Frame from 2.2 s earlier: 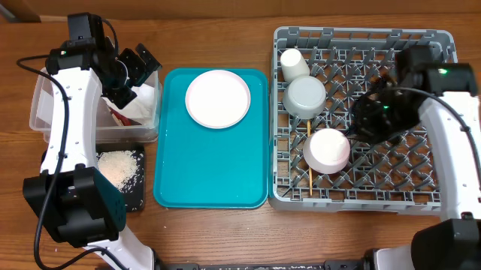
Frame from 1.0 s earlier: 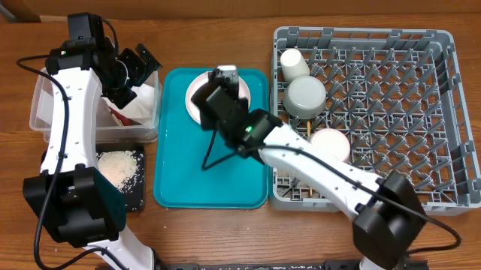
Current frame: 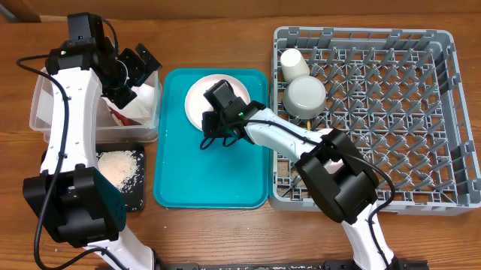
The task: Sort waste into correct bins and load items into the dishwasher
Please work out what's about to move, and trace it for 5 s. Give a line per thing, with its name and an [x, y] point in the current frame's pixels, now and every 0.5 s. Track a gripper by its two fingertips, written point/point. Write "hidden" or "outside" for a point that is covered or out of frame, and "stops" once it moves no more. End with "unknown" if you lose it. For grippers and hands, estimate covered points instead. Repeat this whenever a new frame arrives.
pale pink plate: [217, 103] [211, 119] [212, 119] [212, 120] [213, 120] [212, 120] [214, 118] [216, 110] [219, 101] [238, 92] [322, 81]
robot's right gripper: [205, 130]/[213, 129] [203, 145]/[209, 145] [202, 139]/[214, 136] [184, 153]/[197, 143] [190, 150]/[201, 141] [195, 153]/[204, 145] [200, 149]/[203, 147] [203, 146]/[203, 146] [200, 141]/[200, 140] [214, 97]/[214, 97] [328, 60]/[328, 60]

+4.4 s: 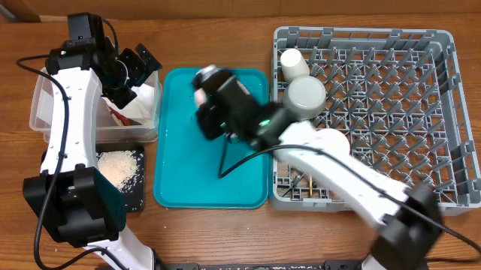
pale pink plate: [221, 94] [306, 83] [353, 80] [346, 90] [343, 94] stops
robot's right gripper: [204, 110]/[204, 110] [307, 62]/[307, 62] [352, 65]/[352, 66] [350, 73]/[351, 74] [352, 71]/[365, 82] [394, 70]/[432, 88] [394, 70]/[432, 88] [400, 68]/[440, 86] [384, 98]/[435, 101] [369, 139]/[409, 139] [357, 146]/[389, 144]

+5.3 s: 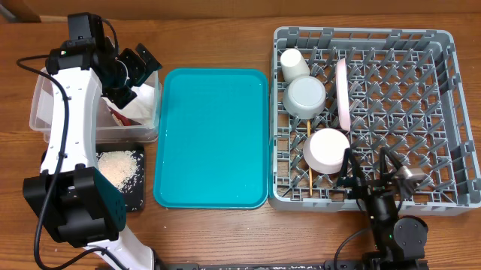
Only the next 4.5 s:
robot's left gripper: [138, 94]/[161, 66] [138, 94]/[161, 66] [138, 94]/[161, 66] [124, 80]/[152, 51] [116, 149]/[153, 128] [127, 179]/[160, 165] [131, 153]/[160, 149] [134, 158]/[171, 155] stops
robot's right gripper: [348, 149]/[382, 147] [339, 155]/[375, 151] stops

